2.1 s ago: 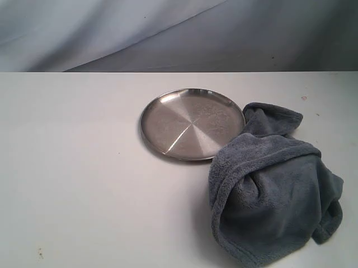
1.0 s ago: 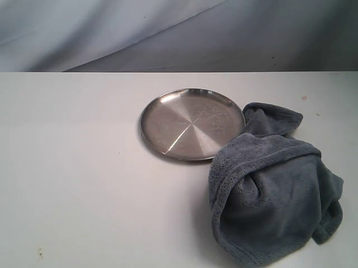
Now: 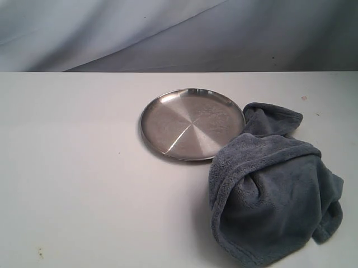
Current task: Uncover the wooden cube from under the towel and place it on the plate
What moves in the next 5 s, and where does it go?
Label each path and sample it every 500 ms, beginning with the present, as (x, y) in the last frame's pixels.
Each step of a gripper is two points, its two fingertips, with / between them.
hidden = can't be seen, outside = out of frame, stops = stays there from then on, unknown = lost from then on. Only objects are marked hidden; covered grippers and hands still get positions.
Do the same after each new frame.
robot's right gripper: outside (340, 139)/(340, 139) (314, 112)/(314, 112) (227, 116)/(227, 116) (196, 163)/(196, 163) (262, 192)/(262, 192) (344, 155)/(344, 155) (295, 112)/(295, 112) (222, 130)/(222, 130) (214, 185)/(214, 185) (307, 204)/(307, 204)

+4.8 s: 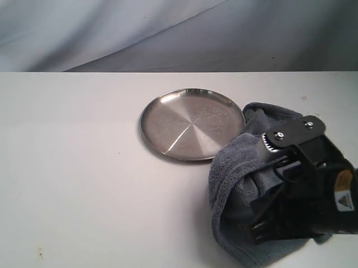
robot's right gripper: (255, 208)/(255, 208) (347, 172)/(347, 172) (319, 127)/(319, 127) (232, 111)/(232, 111) (185, 173)/(185, 173) (259, 201)/(259, 201) (340, 154)/(340, 154) (298, 129)/(298, 129) (282, 149)/(284, 148) (255, 148)/(289, 140) (252, 163)/(284, 154)

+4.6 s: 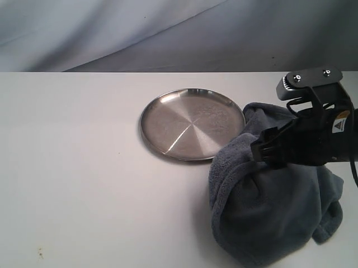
grey towel: (274, 189) (274, 189) (274, 190) (275, 190) (276, 189) (278, 176) (281, 145) (291, 110) (298, 119) (294, 129) (294, 131)
robot's right gripper: (254, 149)/(289, 141) (254, 164)/(283, 155) (259, 167)/(281, 161) (252, 174)/(285, 163) (267, 171)/(271, 170) (271, 143)/(274, 143) (274, 105)/(277, 104) (313, 63)/(317, 64) (310, 86)/(314, 86) (301, 104)/(305, 104) (301, 106)/(304, 106)

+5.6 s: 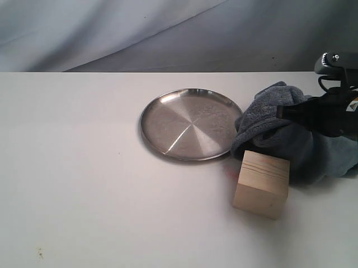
robot's right gripper: (300, 113)/(303, 113) (291, 111)/(312, 112) (283, 93)/(309, 94) (245, 96)/(270, 88) (248, 120)/(271, 105) (259, 158)/(273, 138) (251, 157)/(269, 131) (253, 203)/(272, 157) (251, 191)/(275, 145) (258, 200)/(272, 153) (254, 202)/(266, 156)

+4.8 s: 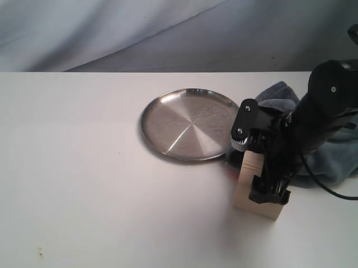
wooden cube: (262, 185) (261, 186) (261, 188) (260, 189) (260, 190) (257, 195) (255, 197) (253, 199) (244, 200) (217, 144) (201, 98)
robot's right gripper: (254, 199)/(266, 152) (246, 203)/(261, 158) (241, 204)/(257, 160) (247, 196)/(261, 150) (246, 209)/(257, 161) (248, 218)/(257, 168) (253, 221)/(261, 171) (246, 211)/(256, 173) (237, 210)/(250, 174) (211, 153)/(235, 123) (190, 106)/(219, 83)

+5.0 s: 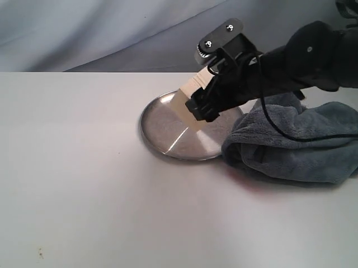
wooden cube: (201, 98) (198, 105) (199, 114) (202, 120) (200, 117) (199, 113) (194, 114) stops
robot's right gripper: (190, 106)/(219, 83) (170, 98)/(199, 86) (187, 112)/(216, 99) (187, 118)/(216, 105) (186, 115)/(215, 103) (183, 109)/(214, 97) (178, 101)/(216, 88) (201, 75)/(219, 67) (274, 18)/(285, 13) outside outside

